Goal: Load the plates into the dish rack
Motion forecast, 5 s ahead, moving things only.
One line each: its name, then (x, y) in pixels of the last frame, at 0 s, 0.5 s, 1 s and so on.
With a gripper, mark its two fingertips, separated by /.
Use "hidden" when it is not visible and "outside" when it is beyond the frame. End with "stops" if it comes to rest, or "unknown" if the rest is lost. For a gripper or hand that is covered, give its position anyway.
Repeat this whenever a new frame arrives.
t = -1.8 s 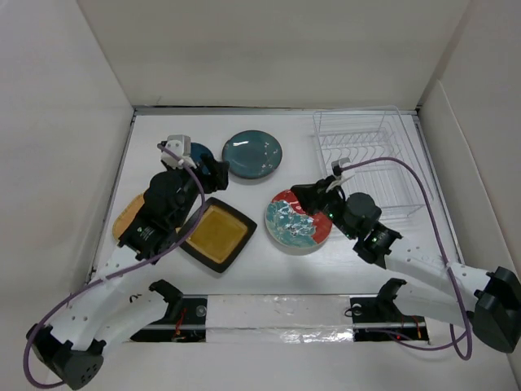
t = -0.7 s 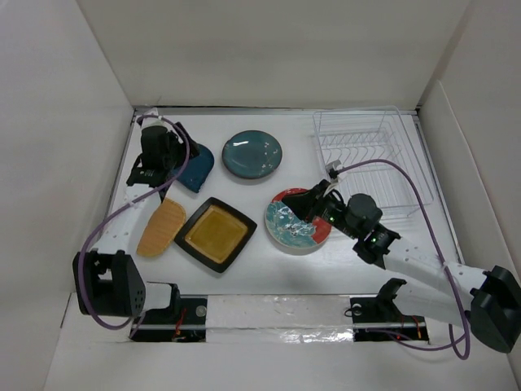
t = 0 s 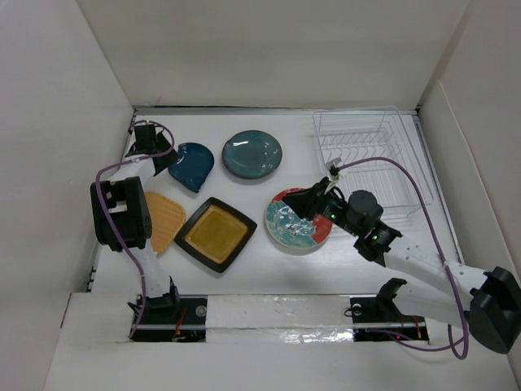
dark blue leaf-shaped plate: (192, 165) (194, 163) (188, 154) (190, 148) (218, 155) (228, 161) (231, 164) (231, 163) (233, 167) (243, 169) (312, 137)
robot's left gripper: (163, 167)/(175, 158) (169, 173)/(177, 167) (172, 160)/(174, 158) (156, 136)/(159, 135) (194, 162)/(196, 161) (203, 162)/(204, 162) (204, 162)/(206, 161) (205, 161)/(206, 160) (207, 163)/(208, 162) (206, 166)/(214, 163) (223, 164)/(234, 165)
robot's right gripper: (282, 196)/(286, 194) (280, 198)/(284, 195) (280, 198)/(285, 195) (271, 200)/(286, 191) (259, 174)/(277, 165) (245, 175)/(261, 169) (258, 182)/(276, 177) (264, 168)/(282, 159) (242, 160)/(256, 155) (243, 157)/(246, 156) (323, 117)/(327, 117)

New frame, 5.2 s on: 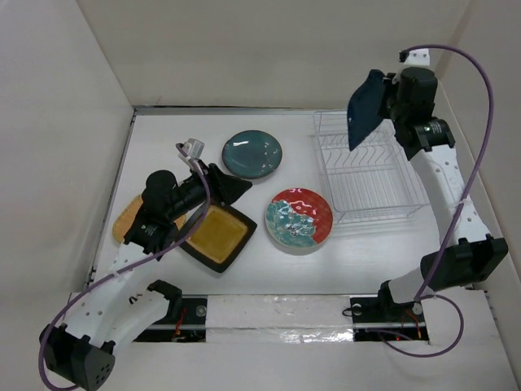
dark blue leaf-shaped plate: (366, 108) (392, 129) (409, 119) (405, 123) (399, 129) (394, 133) (389, 139) stops
robot's left gripper: (241, 178)/(250, 182) (253, 199)/(263, 207) (249, 199)/(261, 207) (248, 198)/(261, 206) (249, 198)/(262, 206) (248, 198)/(261, 205) (247, 197)/(260, 204) (249, 198)/(262, 204) (264, 181)/(266, 181) (232, 157)/(247, 150) (221, 162)/(235, 154)
robot's right gripper: (381, 98)/(386, 98) (406, 111)/(411, 110) (423, 98)/(427, 96) (414, 105)/(418, 103) (408, 111)/(412, 109) (402, 113)/(406, 111) (394, 119)/(401, 116) (389, 113)/(404, 110) (378, 92)/(378, 92) (370, 99)/(374, 99) (361, 102)/(366, 101)

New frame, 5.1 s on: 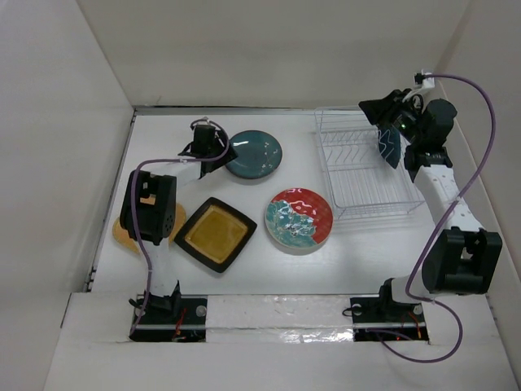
round teal plate: (252, 154) (256, 153) (249, 154) (242, 148) (250, 141) (256, 147) (287, 141) (351, 119) (393, 108) (389, 113) (385, 118)
robot's left gripper: (223, 162)/(236, 155) (231, 163)/(235, 160) (222, 154)/(224, 153) (214, 145)/(216, 143) (219, 139)/(221, 138) (227, 142)/(228, 141) (213, 141)/(231, 137) (205, 155)/(224, 156) (218, 163)/(236, 165) stops
robot's right gripper: (360, 102)/(365, 101) (360, 103)/(364, 102) (336, 110)/(349, 107) (288, 128)/(300, 127) (279, 133)/(288, 132) (270, 142)/(273, 141) (285, 139)/(285, 139) (379, 90)/(381, 90) (412, 98)/(414, 98) (398, 100)/(400, 100) (397, 106)/(399, 106)

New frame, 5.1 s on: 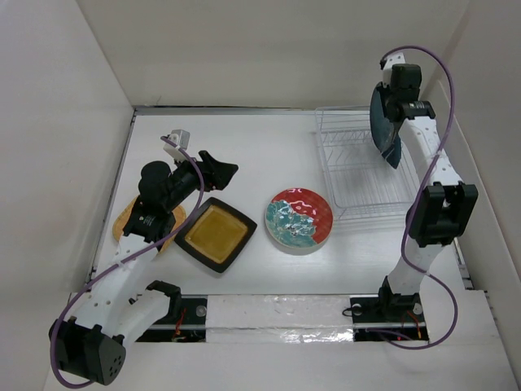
round teal plate: (384, 119) (387, 119) (381, 128) (377, 133) stops
red plate with teal flower: (299, 218) (299, 218) (299, 218) (299, 218) (299, 218) (299, 218) (299, 218) (299, 218) (302, 224) (295, 217) (283, 202)
robot's left gripper: (219, 164)/(236, 165) (219, 164)/(236, 165) (219, 164)/(237, 166) (214, 169)/(232, 169) (225, 171)/(233, 170) (249, 175)/(262, 176) (259, 199)/(272, 201) (271, 201)/(280, 203) (280, 212)/(283, 212) (270, 203)/(272, 203) (263, 185)/(265, 185)
robot's right gripper: (397, 105)/(400, 105) (402, 104)/(404, 103) (394, 118)/(396, 117) (385, 119)/(391, 118) (382, 108)/(403, 107) (384, 109)/(385, 109) (369, 112)/(377, 113) (370, 111)/(378, 112) (367, 114)/(375, 115) (368, 111)/(377, 112) (355, 110)/(361, 109)

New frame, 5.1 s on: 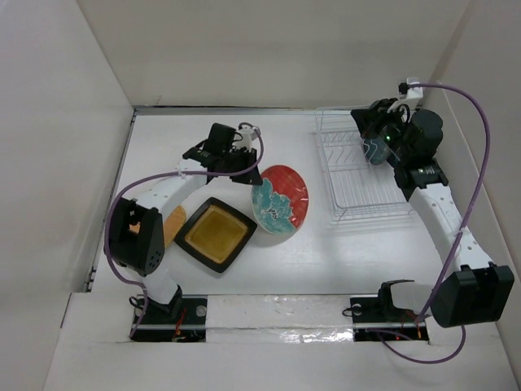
red plate with teal flower: (280, 200) (275, 173) (275, 173) (273, 177) (275, 177) (280, 154) (310, 121) (356, 114) (363, 120) (366, 122) (373, 119)
robot's left gripper: (261, 181)/(263, 182) (250, 157)/(252, 158) (249, 157)/(252, 158) (248, 156)/(250, 157) (240, 150)/(249, 153) (213, 133)/(231, 137) (205, 142)/(224, 145) (213, 160)/(228, 163) stops
robot's right gripper: (351, 110)/(351, 110) (300, 148)/(314, 136) (292, 164)/(301, 149) (289, 163)/(289, 160) (288, 167)/(288, 167) (292, 139)/(291, 139) (323, 110)/(324, 110) (381, 105)/(383, 105) (383, 103)/(385, 103) (381, 109)/(383, 109) (386, 107)/(388, 107)

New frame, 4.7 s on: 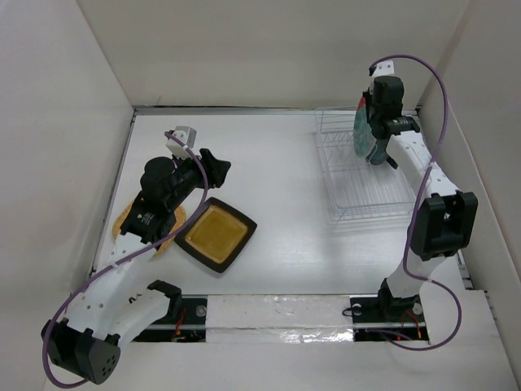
red plate with teal flower: (366, 123) (377, 116) (373, 121) (365, 130) stops
square yellow plate with black rim: (216, 235) (216, 235) (216, 235) (216, 235) (216, 235) (216, 235) (216, 235) (216, 235) (215, 237) (214, 242) (234, 224)
robot's left gripper: (214, 160)/(228, 162) (214, 160)/(229, 162) (215, 160)/(229, 162) (218, 161)/(231, 163) (218, 161)/(232, 163) (220, 161)/(225, 161) (207, 157)/(210, 158) (207, 158)/(212, 159) stops
robot's right gripper: (382, 109)/(384, 108) (394, 102)/(396, 102) (389, 106)/(390, 106) (377, 114)/(379, 114) (370, 118)/(378, 116) (348, 91)/(348, 91) (239, 169)/(249, 161) (238, 212)/(248, 206) (232, 221)/(239, 217) (235, 225)/(235, 225) (251, 212)/(251, 212)

